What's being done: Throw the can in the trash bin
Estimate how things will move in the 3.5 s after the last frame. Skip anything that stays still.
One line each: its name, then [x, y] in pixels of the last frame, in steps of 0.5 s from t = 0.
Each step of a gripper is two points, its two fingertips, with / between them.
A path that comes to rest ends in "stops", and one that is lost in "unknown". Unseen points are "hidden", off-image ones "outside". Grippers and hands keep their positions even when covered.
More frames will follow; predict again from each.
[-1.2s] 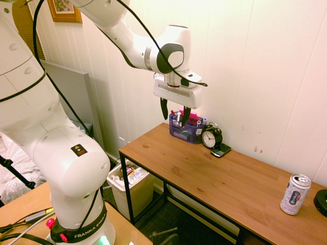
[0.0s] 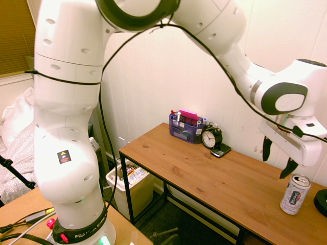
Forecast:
white drink can: [295, 194] [295, 195] [295, 195] [280, 178] [254, 150] [197, 122] [128, 95] [122, 98]
gripper: [282, 176]/[266, 160] [305, 189]/[288, 172] [307, 194]/[291, 176] [302, 191]/[292, 180] [272, 153]/[262, 145] [183, 106]/[175, 103] [129, 89]/[121, 88] [123, 91]/[115, 90]

